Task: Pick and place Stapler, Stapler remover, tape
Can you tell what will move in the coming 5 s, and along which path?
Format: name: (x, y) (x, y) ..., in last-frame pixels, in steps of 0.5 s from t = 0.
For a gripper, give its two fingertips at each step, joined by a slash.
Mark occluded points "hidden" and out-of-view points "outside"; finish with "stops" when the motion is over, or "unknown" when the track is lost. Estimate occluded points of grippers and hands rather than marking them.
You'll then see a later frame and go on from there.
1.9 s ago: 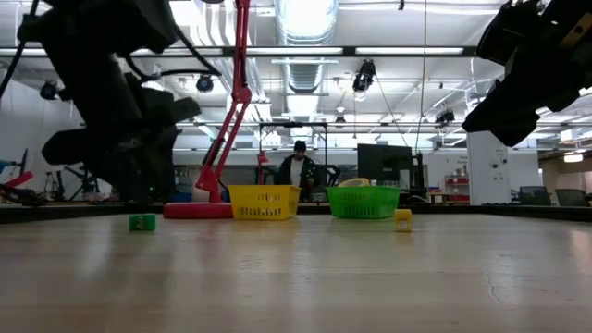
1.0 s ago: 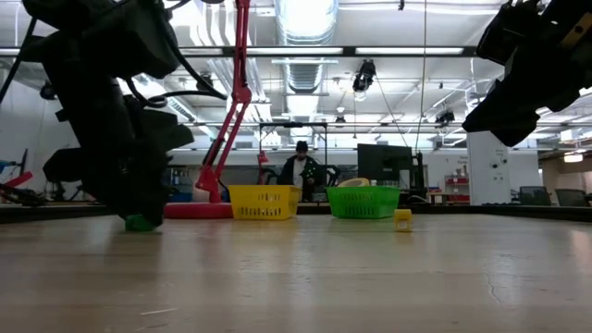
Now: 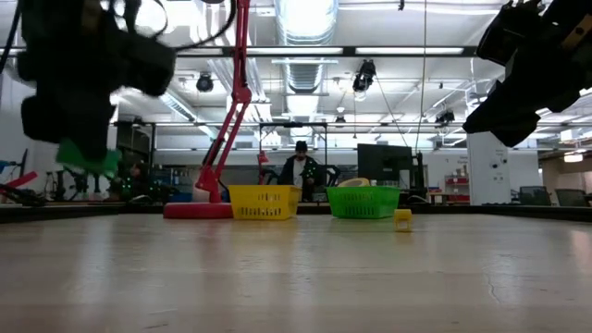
robot's left gripper: (102, 167)/(105, 159) outside outside outside outside outside (48, 94)/(48, 44) (144, 51)/outside (191, 53)/(197, 8) (227, 68)/(237, 43) (283, 101)/(301, 77)

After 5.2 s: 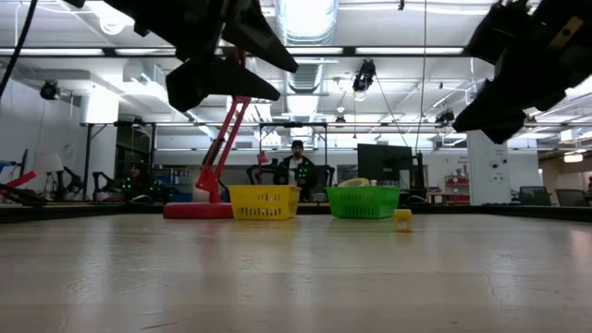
small yellow stapler: (403, 220) (403, 220) (403, 220) (403, 220) (403, 220) (403, 220) (355, 198) (324, 213) stops
robot's left gripper: (280, 92)/(297, 68) (279, 88)/(297, 64) (288, 59)/(305, 40) outside outside outside outside outside outside stops
robot's right gripper: (459, 126)/(456, 130) (409, 135)/(409, 138) (399, 156)/(400, 158) (375, 160)/(387, 172) (382, 193)/(404, 206) (389, 219)/(411, 228) (401, 222)/(413, 227) (388, 207)/(394, 211) (337, 148)/(341, 150) (319, 162)/(319, 162) (326, 190)/(326, 190)

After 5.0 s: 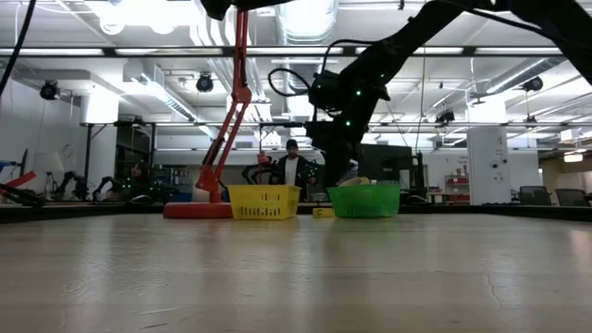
small yellow stapler: (324, 213) (326, 213) (326, 213) (326, 213) (326, 213) (329, 191) (336, 138) (344, 85) (333, 56) (323, 27) (324, 7)
green plastic basket: (364, 201) (389, 202) stops
robot's left gripper: outside outside outside outside outside (299, 0)/outside (299, 1)/outside (304, 0)/outside outside stops
robot's right gripper: (326, 190)/(326, 190) (345, 188)/(345, 188) (337, 188)/(336, 187) (327, 192)/(326, 188) (332, 214)/(331, 210) (332, 215)/(332, 215) (340, 190)/(340, 190) (358, 106)/(358, 106) (354, 33)/(354, 33) (325, 36)/(325, 36) (330, 15)/(330, 15)

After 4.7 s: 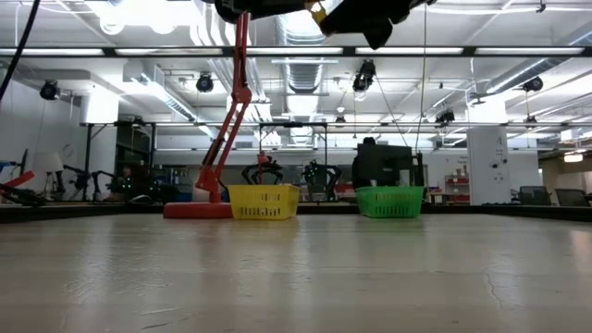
small yellow stapler: (318, 16) (325, 4) (325, 3) (328, 6) hidden hidden hidden hidden hidden hidden hidden
robot's left gripper: outside outside outside outside outside outside outside (44, 87)/(23, 57) (253, 23)/(253, 22) (207, 39)/(207, 38) (151, 40)/(151, 40)
robot's right gripper: (324, 34)/(324, 34) (329, 16)/(329, 16) (329, 14)/(329, 14) (334, 6)/(332, 22) (357, 39)/(349, 60) (362, 73)/(354, 90) (360, 72)/(354, 90) (350, 63)/(346, 78) (351, 42)/(351, 42) (437, 33)/(437, 33) (459, 42)/(459, 42)

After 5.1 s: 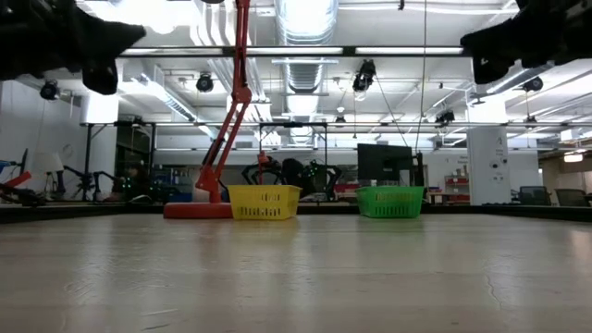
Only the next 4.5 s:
robot's left gripper: (146, 41)/(145, 41) (132, 46)/(132, 45) (134, 53)/(133, 53) stops
robot's right gripper: (460, 42)/(460, 42) (479, 64)/(479, 64) (483, 103)/(483, 103) stops

